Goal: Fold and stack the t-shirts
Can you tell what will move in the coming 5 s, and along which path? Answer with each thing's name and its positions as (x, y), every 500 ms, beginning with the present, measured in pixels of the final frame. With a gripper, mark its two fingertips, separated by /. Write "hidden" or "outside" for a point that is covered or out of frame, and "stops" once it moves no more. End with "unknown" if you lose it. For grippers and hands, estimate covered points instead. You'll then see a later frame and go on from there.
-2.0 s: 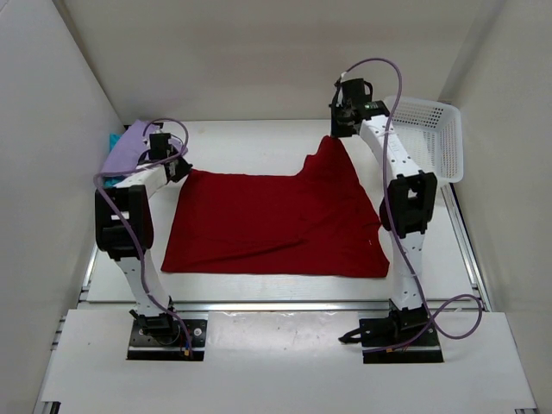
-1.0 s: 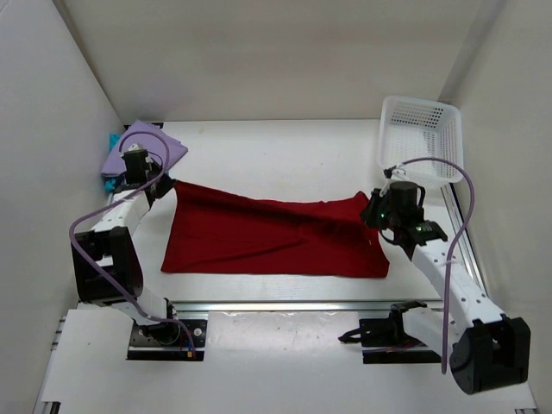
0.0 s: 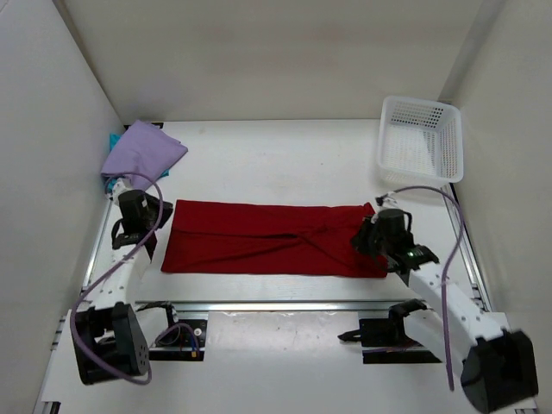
red t-shirt: (275, 239) (275, 239) (275, 239) (275, 239) (275, 239) (275, 239) (275, 239) (275, 239) (278, 239) (275, 234) (262, 211)
robot's left gripper: (167, 208)/(170, 203) (227, 224)/(230, 222) (236, 230)/(238, 228) (243, 222)/(246, 220) (258, 215)/(260, 214) (273, 211)/(275, 210) (249, 209)/(250, 208) (238, 211)/(240, 209) (231, 210)/(233, 207) (266, 207)/(269, 205) (266, 217)/(271, 217)
robot's right gripper: (351, 241)/(351, 241) (321, 218)/(329, 218) (313, 237)/(313, 237) (303, 255)/(306, 255) (306, 257)/(307, 257) (332, 223)/(333, 223) (364, 206)/(370, 208) (371, 209)/(371, 209) (372, 210)/(377, 212) (350, 212)/(350, 212) (317, 194)/(317, 194)

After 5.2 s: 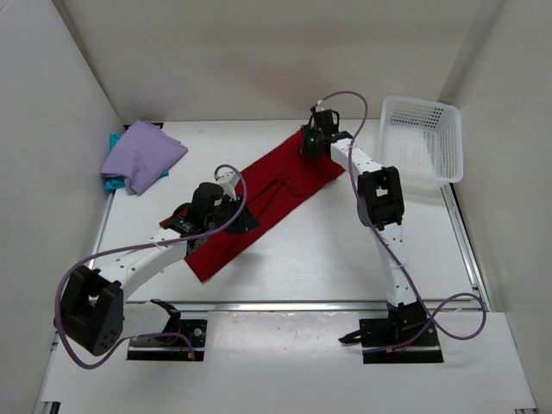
red t-shirt: (256, 200) (259, 199) (259, 199) (265, 201) (281, 204) (292, 204) (291, 206) (290, 206) (292, 198) (295, 188) (294, 184)
robot's left gripper: (255, 223)/(260, 223) (248, 232)/(248, 232) (238, 220)/(239, 220) (235, 221)/(238, 221) (241, 239)/(250, 239) (226, 255)/(242, 254) (238, 265)/(239, 265) (239, 278)/(240, 278) (247, 234)/(248, 234) (257, 194)/(258, 194) (253, 184)/(255, 183)
robot's right gripper: (297, 151)/(297, 151) (289, 144)/(289, 144) (280, 236)/(286, 236) (260, 224)/(260, 224) (319, 217)/(323, 218) (317, 257)/(322, 257) (312, 285)/(317, 286) (313, 304)/(313, 304) (330, 238)/(330, 238) (334, 212)/(334, 212) (332, 196)/(332, 196)

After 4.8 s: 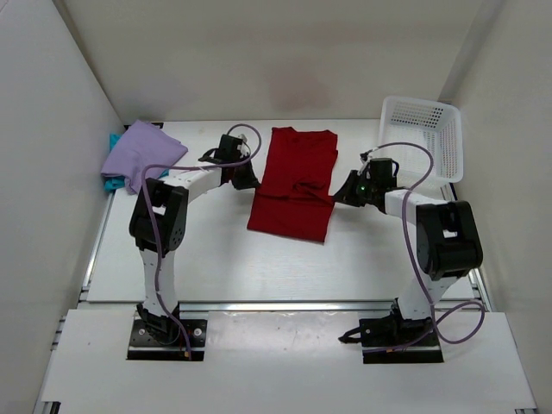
robot's left gripper: (258, 184)/(258, 184) (251, 178)/(258, 174) (266, 208)/(268, 207) (262, 224)/(264, 224) (267, 236)/(269, 235) (260, 233)/(262, 231) (245, 239)/(250, 236) (248, 238)/(256, 233) (249, 233)/(257, 229) (250, 232)/(258, 228) (254, 232)/(255, 232)
robot's right gripper: (333, 198)/(333, 198) (333, 188)/(336, 189) (296, 198)/(296, 198) (289, 202)/(289, 202) (300, 166)/(300, 166) (280, 202)/(280, 202) (288, 189)/(288, 189) (309, 197)/(314, 197) (329, 233)/(329, 234) (330, 237)/(335, 239) (327, 236)/(327, 236)

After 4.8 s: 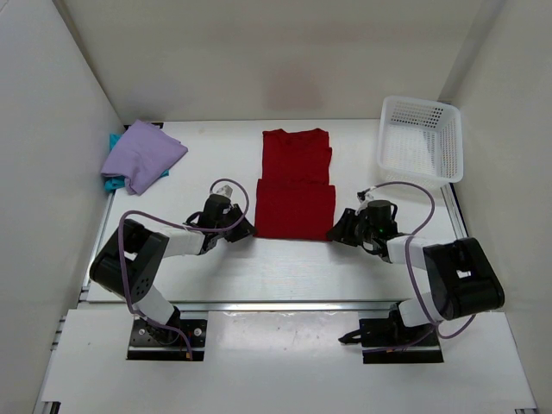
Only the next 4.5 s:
red t-shirt: (295, 185) (295, 194) (290, 220) (296, 197) (297, 175) (296, 166) (297, 165) (303, 159) (229, 128) (157, 146)
robot's left gripper: (252, 232)/(256, 230) (251, 240)/(251, 240) (238, 249)/(238, 249) (257, 169)/(257, 169) (255, 143)/(255, 142) (239, 147)/(250, 138) (265, 169)/(275, 163) (286, 156)/(288, 155) (201, 114)/(203, 112) (134, 190)/(144, 167)
robot's right gripper: (327, 235)/(331, 236) (324, 249)/(324, 249) (322, 262)/(322, 262) (336, 172)/(336, 172) (329, 143)/(329, 143) (321, 129)/(326, 131) (311, 120)/(322, 119) (320, 176)/(331, 176) (324, 207)/(333, 208) (296, 242)/(315, 240)

